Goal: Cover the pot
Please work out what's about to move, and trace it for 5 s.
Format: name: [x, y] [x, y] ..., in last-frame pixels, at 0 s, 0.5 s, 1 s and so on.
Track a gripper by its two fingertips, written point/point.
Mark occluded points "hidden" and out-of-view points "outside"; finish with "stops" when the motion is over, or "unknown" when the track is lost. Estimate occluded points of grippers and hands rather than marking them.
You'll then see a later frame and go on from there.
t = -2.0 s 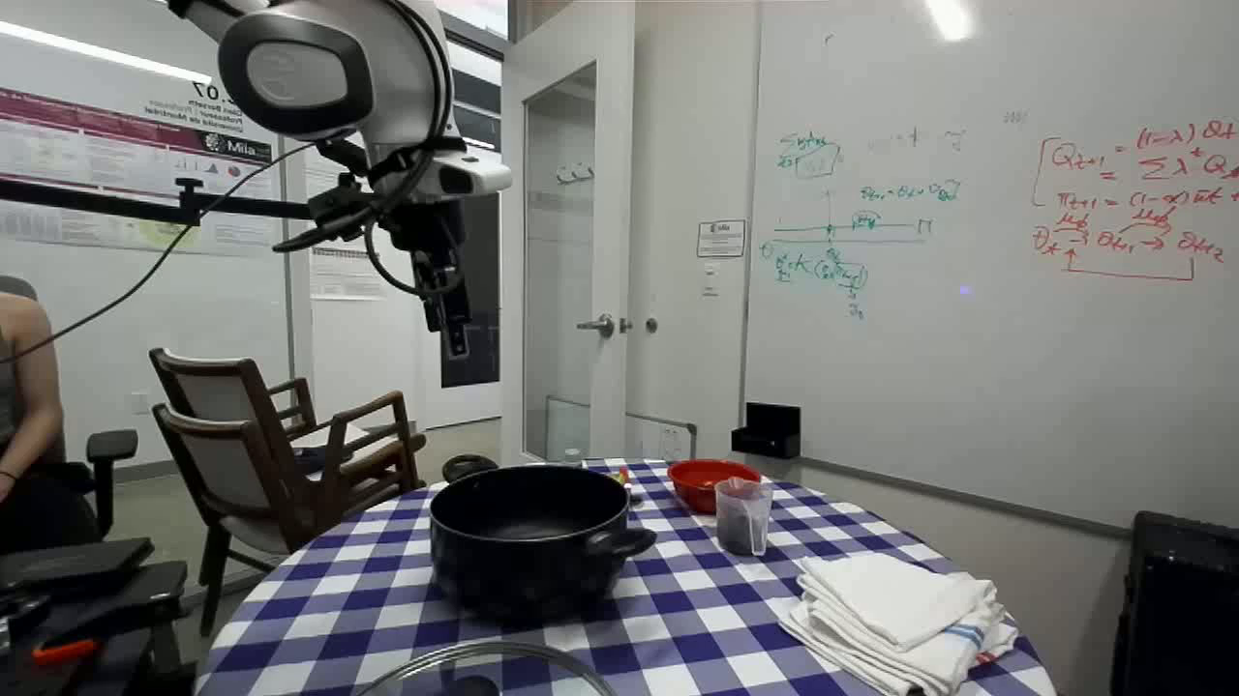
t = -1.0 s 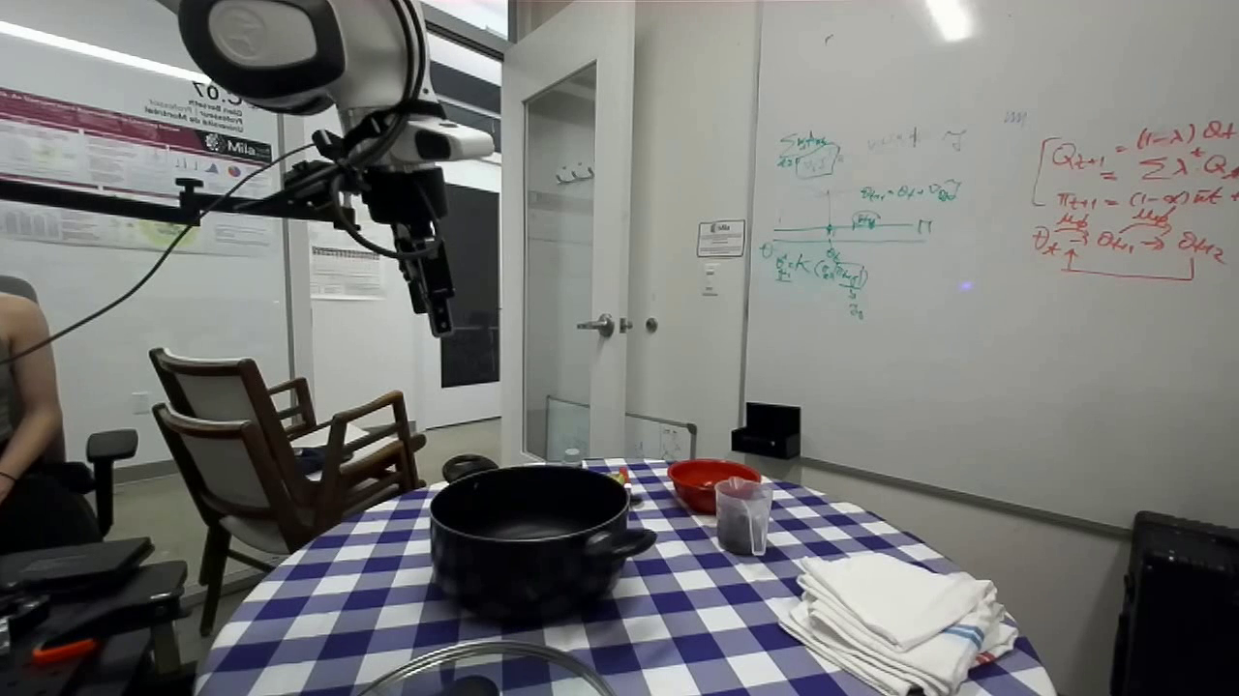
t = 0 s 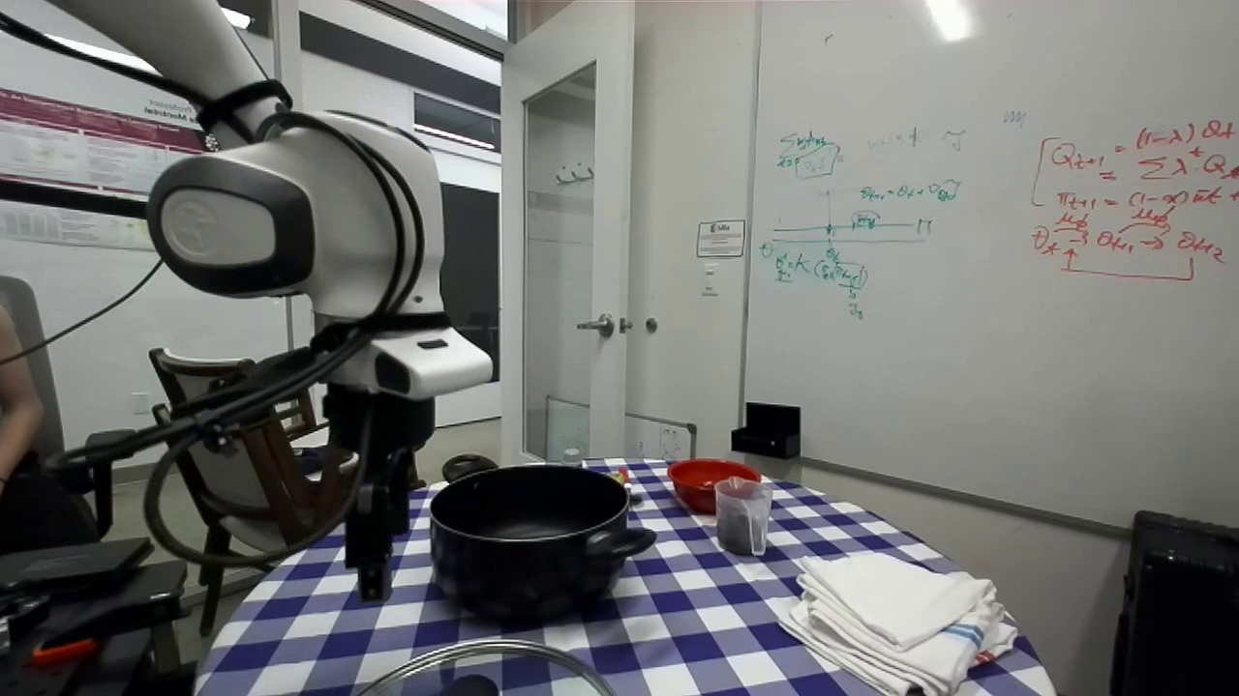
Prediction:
glass pot lid: [480, 692] [480, 692] [480, 692] [480, 692] [480, 691] [480, 689] [487, 689] [508, 685] [603, 543] [621, 438] [591, 429]
gripper: [377, 597]/[396, 536] [416, 683]/[433, 605] outside/[476, 631] outside/[482, 631] outside/[473, 648] outside/[471, 680] outside/[471, 681] outside [599, 517]/[587, 495] [629, 378]/[604, 371] [602, 407]/[576, 398]

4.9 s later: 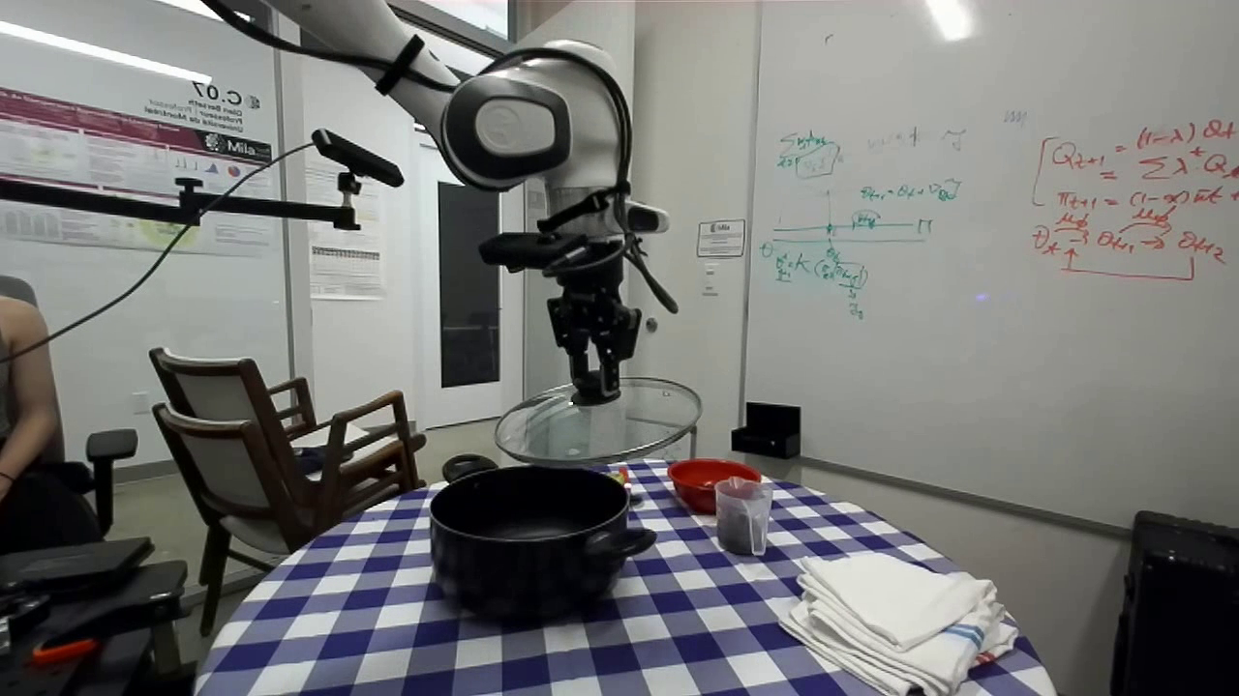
glass pot lid: [598, 421] [572, 447] [558, 447] [537, 472] [529, 483] [530, 492] stops
gripper: [609, 396]/[583, 387] [585, 423]/[559, 412] [571, 422]/[545, 413] [550, 447]/[525, 439] [543, 456]/[519, 448] [544, 465]/[521, 456] stops

